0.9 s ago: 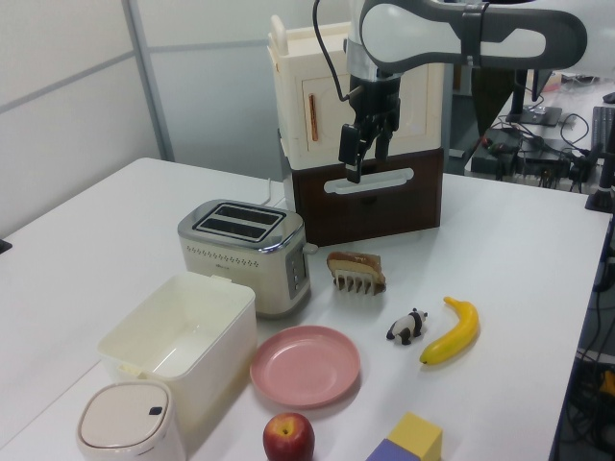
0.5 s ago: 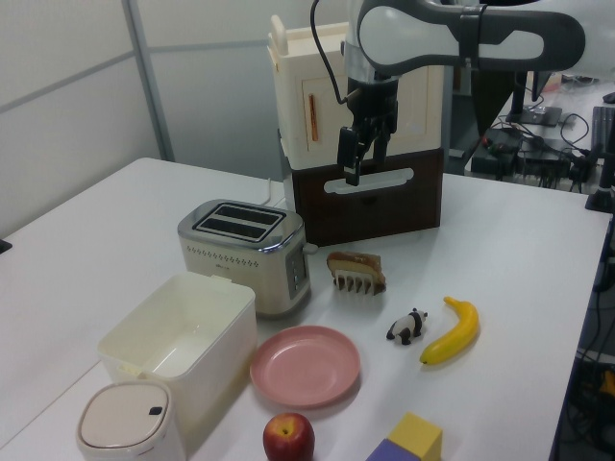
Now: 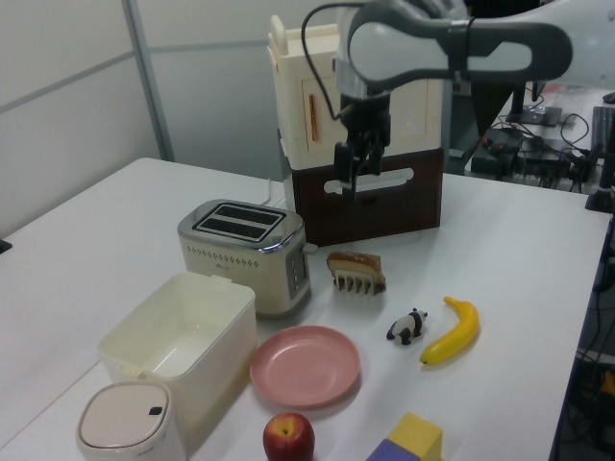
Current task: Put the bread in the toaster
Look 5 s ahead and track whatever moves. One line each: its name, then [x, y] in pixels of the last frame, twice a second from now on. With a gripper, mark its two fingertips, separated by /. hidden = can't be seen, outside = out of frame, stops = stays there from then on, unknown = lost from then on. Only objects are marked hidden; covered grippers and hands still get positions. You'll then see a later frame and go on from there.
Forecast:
slice of bread: [357, 272] [357, 272] [357, 272] [357, 272] [357, 272] [357, 272] [357, 268] [362, 222] [334, 181] [287, 174] [258, 169]
gripper: [373, 176]/[349, 198] [348, 217]/[329, 246] [356, 220]/[338, 249] [360, 235]/[344, 266] [361, 240]/[346, 271] [358, 254]/[351, 269] [355, 259]/[354, 263] [365, 210]/[363, 213] [361, 154]/[358, 157] [297, 166]/[295, 169] [273, 157]/[270, 160]

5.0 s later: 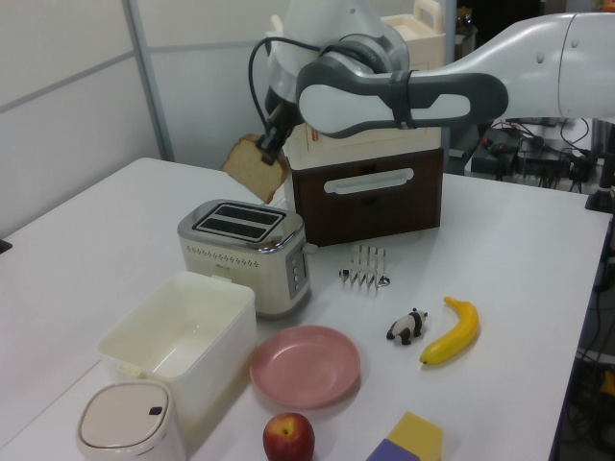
slice of bread: [256, 168] [240, 190] [246, 200] [243, 209] [239, 218] [236, 219] [236, 218] [235, 216] [237, 215] [240, 211] [231, 233]
gripper: [270, 158]/[268, 161] [254, 180]/[252, 183] [261, 190]/[258, 193] [260, 202]/[258, 205] [273, 189]/[253, 214] [278, 185]/[256, 211] [278, 184]/[256, 210] [274, 181]/[252, 206] [274, 179]/[250, 202] [279, 172]/[255, 194] [280, 167]/[256, 189]

